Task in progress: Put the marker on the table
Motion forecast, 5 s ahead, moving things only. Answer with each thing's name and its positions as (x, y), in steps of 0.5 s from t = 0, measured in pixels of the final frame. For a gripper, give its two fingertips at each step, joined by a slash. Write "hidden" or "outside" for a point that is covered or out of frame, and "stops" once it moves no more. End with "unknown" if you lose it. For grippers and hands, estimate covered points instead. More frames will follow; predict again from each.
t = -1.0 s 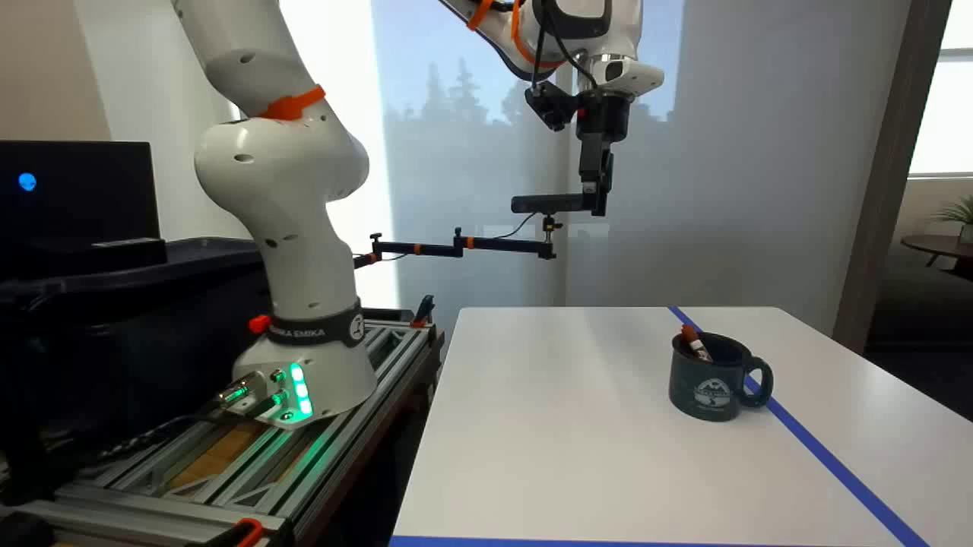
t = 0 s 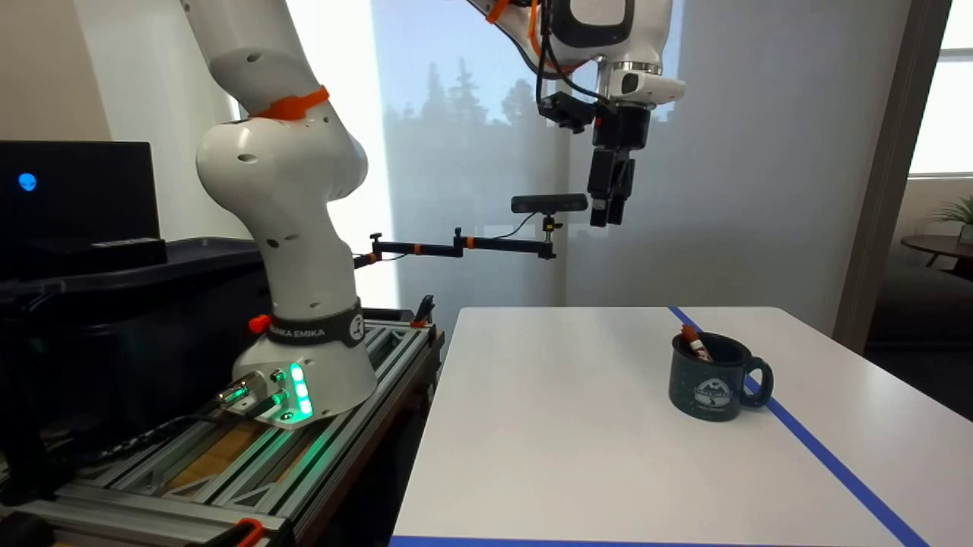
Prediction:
brown and white marker: (701, 354) (701, 354) (701, 354) (701, 354) (701, 354) (701, 354) (701, 354) (703, 354) (707, 351) (712, 349) (700, 309)
gripper: (600, 227)/(614, 225) (624, 242)/(653, 228) (644, 262)/(685, 245) (664, 292)/(709, 277) (674, 316)/(719, 304) (683, 331)/(713, 324) (684, 339)/(713, 333) (692, 343)/(712, 338) (690, 349)/(711, 345) (699, 344)/(709, 342) (683, 290)/(693, 288)

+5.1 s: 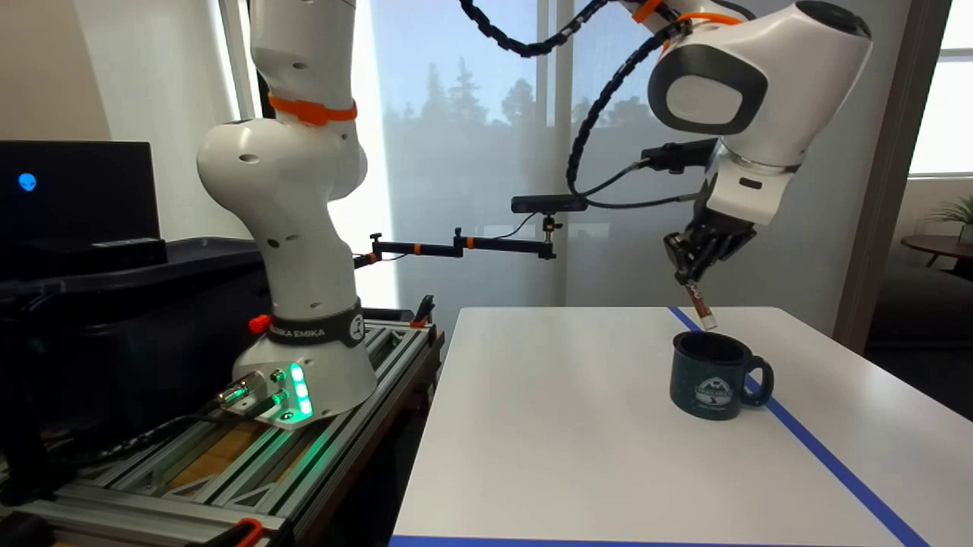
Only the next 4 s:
brown and white marker: (698, 301) (645, 290) (610, 325) (600, 375) (611, 381) (634, 384) (654, 384) stops
gripper: (681, 283)/(691, 281) (632, 271)/(643, 271) (600, 311)/(612, 311) (589, 354)/(600, 354) (598, 369)/(612, 367) (585, 345)/(618, 332) (596, 319)/(622, 304) (618, 275)/(626, 267) (616, 280)/(625, 272)

